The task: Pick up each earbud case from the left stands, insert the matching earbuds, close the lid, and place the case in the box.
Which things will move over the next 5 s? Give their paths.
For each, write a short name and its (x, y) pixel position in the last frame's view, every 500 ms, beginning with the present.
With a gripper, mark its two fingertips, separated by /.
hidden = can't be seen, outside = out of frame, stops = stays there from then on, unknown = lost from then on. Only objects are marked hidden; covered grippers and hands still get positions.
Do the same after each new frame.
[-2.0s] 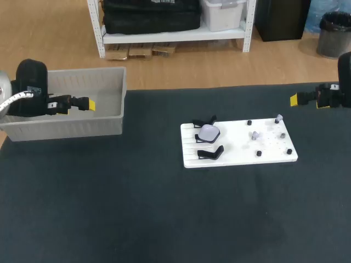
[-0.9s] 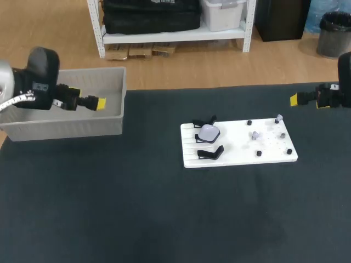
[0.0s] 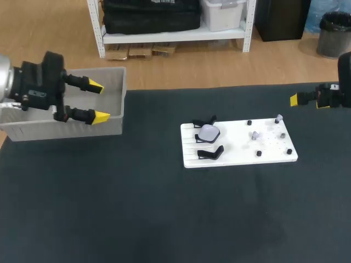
lavender earbud case: (209, 133) (209, 133) (209, 133) (209, 133) (209, 133) (209, 133) (209, 133) (209, 133) (209, 132) (208, 131) (205, 125)
robot's left gripper: (103, 90)/(108, 116) (150, 102)/(154, 127) (181, 108)/(187, 131) (187, 114)/(195, 137) (188, 116)/(195, 139) (193, 122)/(201, 143) (200, 125)/(206, 140) (204, 129)/(209, 141) (205, 131)/(208, 140) (206, 133)/(208, 138) (204, 126)/(205, 132)

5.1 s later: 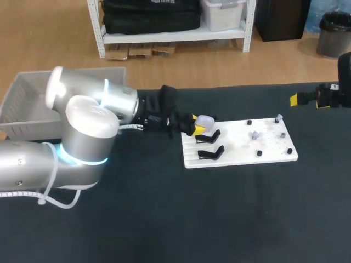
lavender earbud case: (205, 123) (213, 113) (219, 111) (220, 113) (219, 110) (219, 101) (218, 91) (221, 91) stops
robot's left gripper: (202, 124)/(203, 130) (210, 113)/(211, 119) (216, 111)/(218, 117) (219, 114)/(220, 121) (217, 112)/(218, 119) (215, 99)/(217, 105) (218, 95)/(220, 100) (222, 94)/(223, 99) stops
robot's right gripper: (293, 104)/(317, 106) (253, 114)/(278, 113) (234, 121)/(259, 119) (231, 118)/(256, 117) (241, 109)/(266, 107) (274, 116)/(300, 104) (273, 122)/(298, 111) (279, 121)/(291, 114) (277, 123)/(288, 117) (276, 125)/(286, 119) (277, 123)/(284, 119)

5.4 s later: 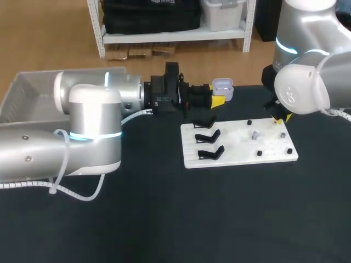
lavender earbud: hidden hidden hidden (272, 91) (258, 91) (246, 88) (234, 84) (224, 81) (225, 82) (226, 83) (226, 85)
robot's right gripper: (279, 123)/(283, 121) (280, 113)/(285, 111) (273, 100)/(278, 98) (273, 98)/(279, 96) (256, 97)/(263, 97) (250, 96)/(257, 98) (233, 88)/(239, 91) (222, 84)/(227, 87) (224, 82)/(229, 85) (225, 86)/(231, 88) (226, 87)/(231, 89)

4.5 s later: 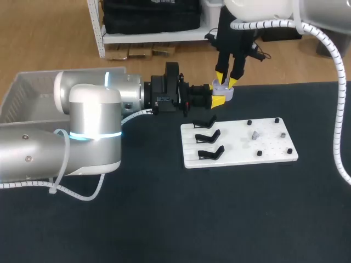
robot's right gripper: (225, 86)/(231, 88) (226, 87)/(231, 90) (225, 90)/(230, 92) (223, 89)/(234, 94) (218, 80)/(246, 90) (238, 93)/(276, 106) (245, 100)/(283, 114) (258, 130)/(293, 136) (253, 134)/(281, 139) (248, 136)/(267, 139) (250, 137)/(263, 138)

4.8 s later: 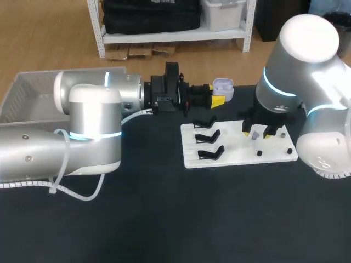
lavender earbud: (256, 135) (256, 135) (256, 135) (256, 135) (256, 135) (256, 135) (258, 131) (264, 127) (269, 111) (247, 78) (231, 78)
robot's right gripper: (249, 135)/(264, 137) (250, 138)/(264, 139) (250, 138)/(261, 140) (252, 138)/(260, 140) (253, 138)/(262, 140) (254, 138)/(259, 139) (254, 137)/(260, 138) (261, 130)/(267, 131) (265, 115)/(271, 114) (244, 83)/(250, 81) (228, 81)/(233, 79)

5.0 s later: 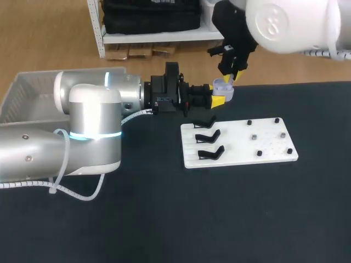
lavender earbud case: (223, 90) (223, 90) (223, 90) (223, 90) (223, 90) (223, 90) (223, 90) (223, 90) (223, 91) (217, 89) (189, 69)
lavender earbud: (231, 78) (227, 80) (222, 82) (221, 83) (221, 85) (221, 86) (220, 88) (219, 88) (219, 88) hidden hidden
robot's left gripper: (222, 93)/(224, 99) (222, 93)/(224, 99) (222, 93)/(224, 99) (222, 93)/(224, 99) (222, 94)/(224, 99) (222, 94)/(224, 99) (222, 94)/(224, 99) (222, 93)/(224, 99) (222, 93)/(224, 99) (222, 93)/(224, 99) (194, 69)/(195, 75)
robot's right gripper: (228, 81)/(233, 79) (223, 83)/(228, 82) (218, 85)/(224, 83) (218, 86)/(223, 85) (218, 88)/(223, 86) (218, 89)/(223, 87) (217, 87)/(225, 84) (219, 71)/(232, 69) (224, 81)/(235, 80) (225, 84)/(237, 83) (226, 84)/(257, 90)

